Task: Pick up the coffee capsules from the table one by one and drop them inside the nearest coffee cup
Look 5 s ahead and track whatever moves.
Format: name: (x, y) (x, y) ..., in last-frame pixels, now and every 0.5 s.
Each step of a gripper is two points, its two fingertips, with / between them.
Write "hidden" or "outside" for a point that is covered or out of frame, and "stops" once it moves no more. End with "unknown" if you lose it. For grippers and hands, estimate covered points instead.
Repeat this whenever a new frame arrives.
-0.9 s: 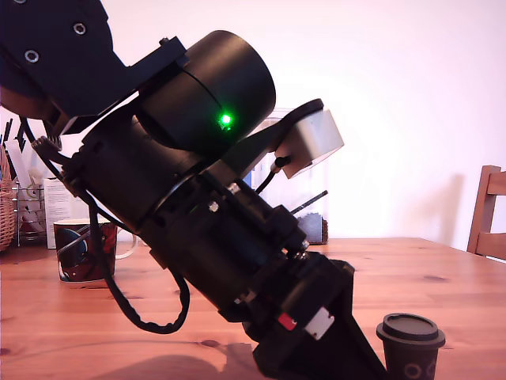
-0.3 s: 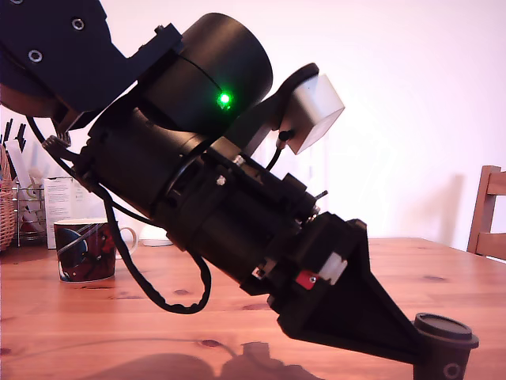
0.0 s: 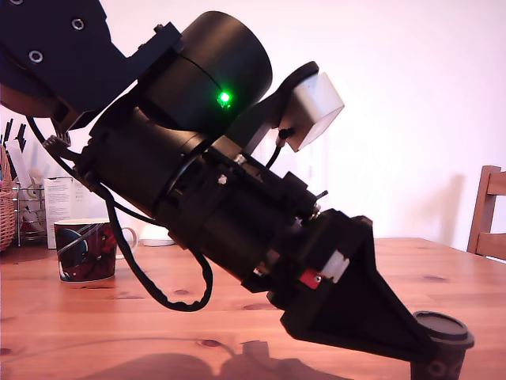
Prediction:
dark coffee capsule: (439, 349) (433, 348) (433, 348) (433, 348) (432, 346) (432, 345) (436, 344) (416, 295) (354, 192) (241, 126) (139, 123)
black robot gripper: (433, 354)/(418, 342) (442, 334)/(421, 325) (443, 333)/(421, 325) (468, 364)/(440, 347) (467, 376)/(441, 357) (459, 376)/(441, 360) (461, 377)/(445, 361) (436, 315)/(423, 304) (371, 210)/(361, 203) (256, 145)/(247, 139) (152, 140)/(144, 135)

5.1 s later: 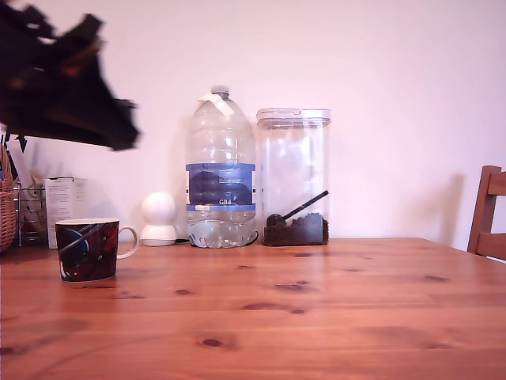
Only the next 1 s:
dark coffee capsule: (119, 124) (24, 122) hidden
black robot gripper: (133, 142)/(125, 136) (37, 137)/(29, 133) (22, 165)/(13, 161)

